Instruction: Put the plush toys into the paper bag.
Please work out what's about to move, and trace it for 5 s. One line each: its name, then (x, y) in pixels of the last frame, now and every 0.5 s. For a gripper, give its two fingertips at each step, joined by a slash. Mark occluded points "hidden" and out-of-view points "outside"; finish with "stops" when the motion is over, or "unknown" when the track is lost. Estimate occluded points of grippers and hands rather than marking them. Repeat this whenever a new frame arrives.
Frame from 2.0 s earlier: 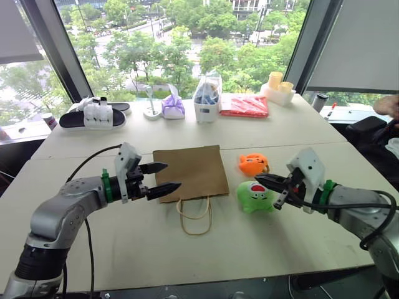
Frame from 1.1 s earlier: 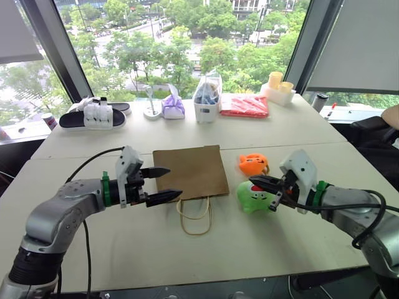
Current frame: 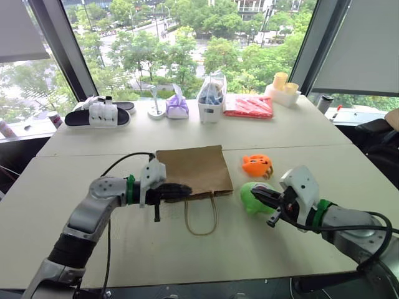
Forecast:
green plush toy: (258, 197) (254, 196) (254, 196) (254, 196) (254, 196) (253, 195) (237, 190) (201, 180) (191, 174) stops
left gripper: (191, 189)/(191, 191) (202, 163)/(202, 166) (177, 97)/(178, 100) (191, 134)/(192, 136) (193, 134)/(194, 136) (191, 130)/(192, 132) (193, 126)/(194, 129) (201, 125)/(202, 127) (203, 125)/(204, 127) (194, 122)/(194, 124) (193, 123)/(194, 125)
right gripper: (251, 191)/(252, 189) (191, 186)/(193, 184) (191, 192)/(193, 190) (203, 175)/(205, 173) (243, 200)/(262, 186) (247, 197)/(257, 189) (234, 191)/(242, 184) (198, 178)/(206, 172) (191, 163)/(204, 152) (216, 159)/(236, 139) (245, 167)/(258, 159)

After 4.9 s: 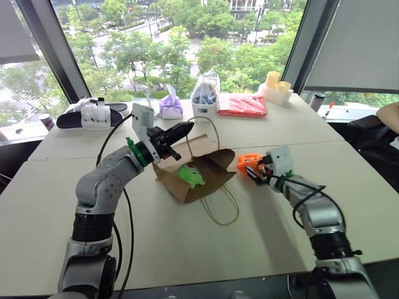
brown paper bag: (194, 169) (195, 168) (195, 169) (195, 170) (197, 169) (198, 170) (198, 170) (200, 168) (204, 164) (207, 161) (207, 159)
green plush toy: (192, 176) (192, 176) (193, 176) (196, 177) (199, 178) (200, 178) (200, 178) (201, 176) hidden hidden hidden
orange plush toy: (252, 164) (250, 162) (233, 170) (213, 167) (207, 165) (210, 168) (211, 169) (211, 166) (212, 161) (213, 155) (212, 153)
left gripper: (193, 122)/(194, 125) (193, 125)/(194, 127) (197, 122)/(197, 125) (203, 121)/(204, 124) (202, 122)/(202, 125) (200, 125)/(201, 127) (202, 126)/(202, 128) (198, 124)/(201, 127) (188, 123)/(196, 130) (177, 122)/(191, 133) (171, 136)/(186, 148)
right gripper: (245, 168)/(259, 159) (245, 163)/(252, 158) (230, 171)/(239, 165) (211, 167)/(219, 162) (202, 167)/(217, 159) (221, 193)/(242, 183) (238, 200)/(248, 195) (240, 183)/(246, 180) (242, 153)/(255, 149) (243, 124)/(264, 118) (257, 134)/(281, 131)

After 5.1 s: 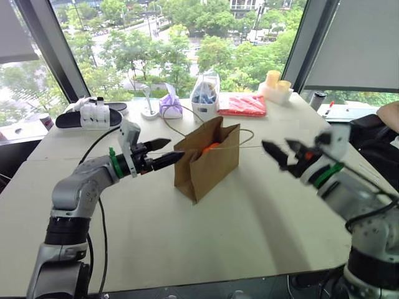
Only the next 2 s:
brown paper bag: (207, 159) (209, 159) (208, 159) (221, 154) (231, 158)
left gripper: (171, 140)/(185, 153) (179, 156)/(194, 173) (192, 159)/(207, 171) (201, 151)/(207, 157) (207, 151)/(209, 154)
right gripper: (261, 141)/(285, 140) (219, 159)/(221, 157) (213, 160)/(214, 158) (251, 165)/(252, 163) (281, 174)/(282, 172)

